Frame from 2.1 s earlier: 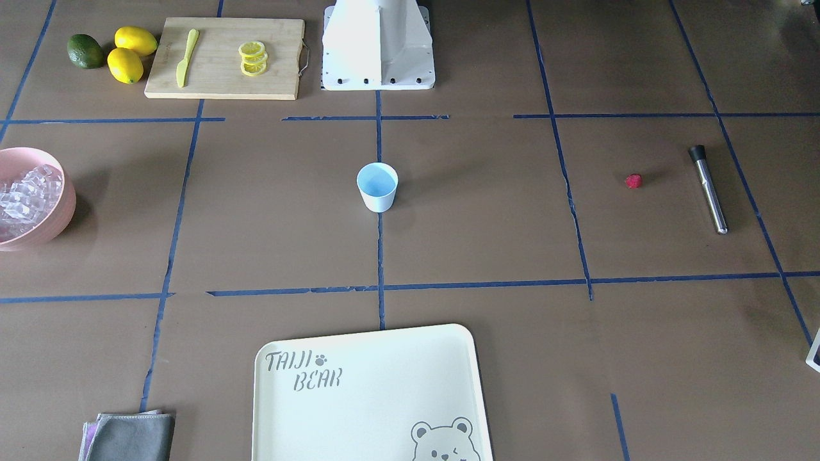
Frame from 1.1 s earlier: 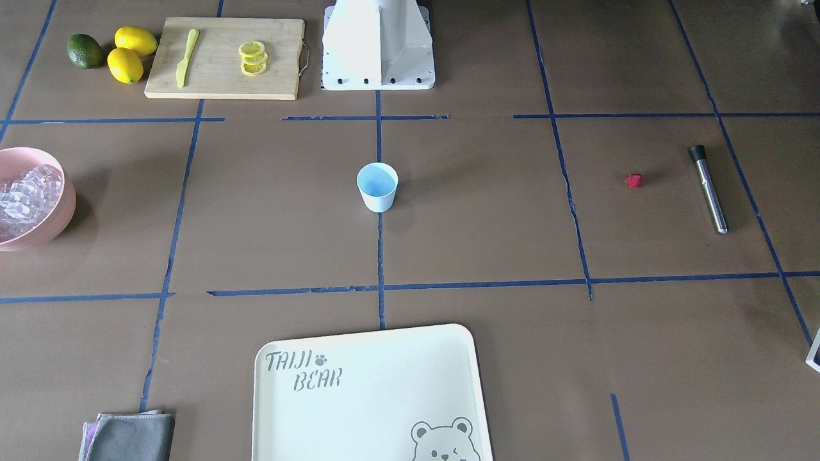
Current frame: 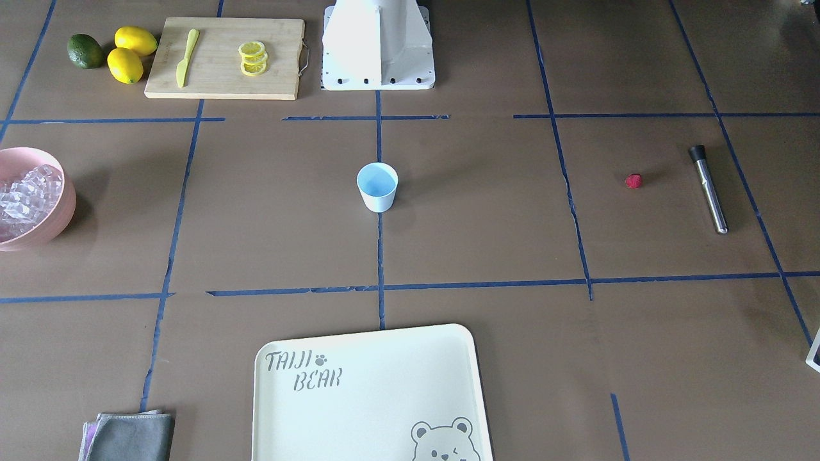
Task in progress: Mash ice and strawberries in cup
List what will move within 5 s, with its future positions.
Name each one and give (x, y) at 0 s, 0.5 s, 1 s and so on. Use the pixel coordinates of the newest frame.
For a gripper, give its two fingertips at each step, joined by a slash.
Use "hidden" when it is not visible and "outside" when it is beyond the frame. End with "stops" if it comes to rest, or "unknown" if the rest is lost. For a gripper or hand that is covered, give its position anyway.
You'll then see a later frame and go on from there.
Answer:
clear ice cube: (18, 190) (18, 190) (18, 190) (18, 190) (18, 190) (18, 190) (18, 190) (19, 187) (22, 180) (25, 172) (153, 165)
robot's right gripper: outside outside (0, 150)/outside (40, 177)/outside (45, 186)/(1, 184) (44, 186)/(7, 185) (42, 187)/(9, 185) (33, 187)/(19, 186) (29, 163)/(16, 163) (32, 156)/(18, 156) (163, 179)/(147, 179)

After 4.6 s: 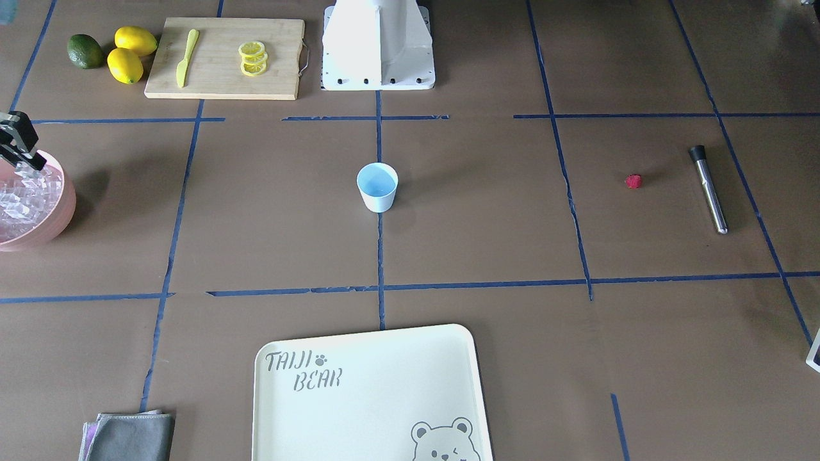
clear ice cube: (26, 170) (186, 164) (339, 158) (358, 163) (376, 168) (383, 171) (380, 177) (377, 191) stops
robot's right gripper: (43, 165)/(29, 165) (202, 175)/(186, 174) (346, 157)/(331, 155) (388, 162)/(374, 160) (395, 169)/(382, 167) (390, 172)/(376, 171) (389, 172)/(373, 170) (405, 169)/(361, 163) (398, 155)/(349, 149) (264, 144)/(206, 142) (100, 154)/(40, 157)

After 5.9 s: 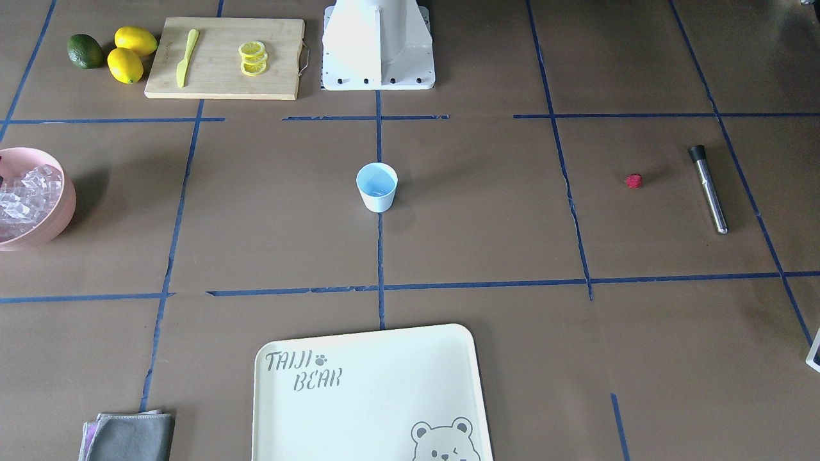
robot's right gripper: (1, 183)/outside (11, 184)/outside (32, 185)/outside (33, 188)/outside (33, 191)/outside (32, 192)/outside (31, 192)/outside (31, 192)/outside (25, 194)/outside (8, 192)/outside (6, 162)/outside

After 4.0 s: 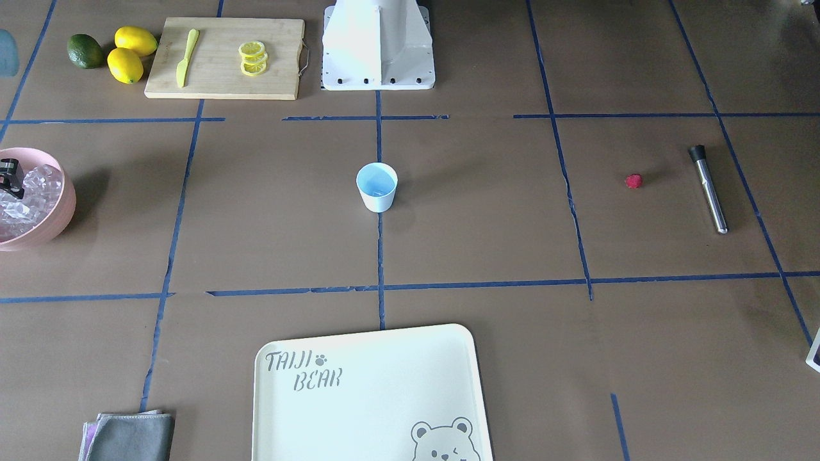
clear ice cube: (8, 200) hidden hidden (70, 173) (188, 173) (306, 173) (375, 176) (376, 182) (377, 189) stops
robot's right gripper: (24, 194)/(1, 195) (7, 190)/outside (9, 162)/outside (92, 171)/(76, 172) (262, 151)/(246, 152) (364, 158)/(351, 158) (387, 173)/(374, 172) (391, 174)/(377, 173) (400, 173)/(366, 170) (406, 168)/(359, 165) (320, 144)/(267, 144)

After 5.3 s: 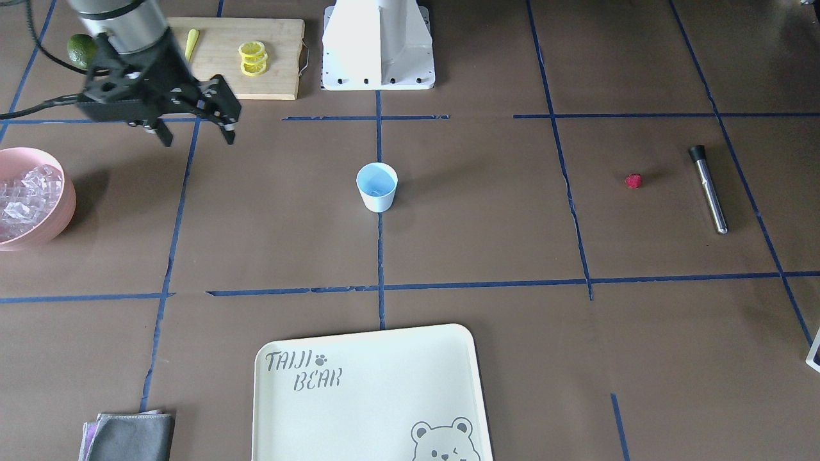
robot's right gripper: (229, 142)/(173, 144) (74, 157)/(19, 162) (41, 198)/outside (26, 209)/outside (42, 205)/outside (45, 205)/(4, 205) (43, 205)/(6, 204) (42, 206)/(5, 206) (36, 208)/outside (35, 209)/outside (26, 210)/(11, 209)

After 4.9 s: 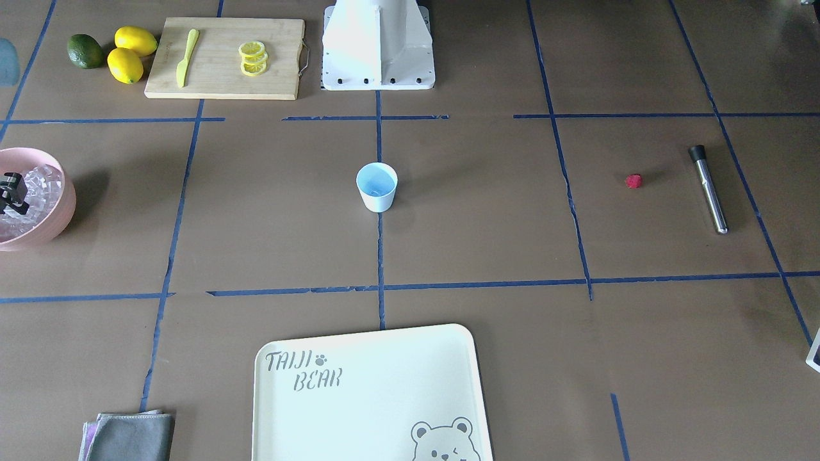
clear ice cube: (13, 213) (7, 199) (111, 188) (229, 178) (338, 169) (358, 169) (375, 169) (375, 171) (376, 183) (377, 191) (377, 191)
robot's right gripper: (30, 210)/(6, 209) (22, 199)/(7, 199) (43, 165)/(27, 164) (203, 165)/(186, 164) (347, 169)/(332, 167) (382, 166)/(368, 164) (383, 170)/(369, 167) (384, 171)/(370, 169) (385, 172)/(368, 169) (395, 173)/(357, 167) (399, 165)/(350, 159)

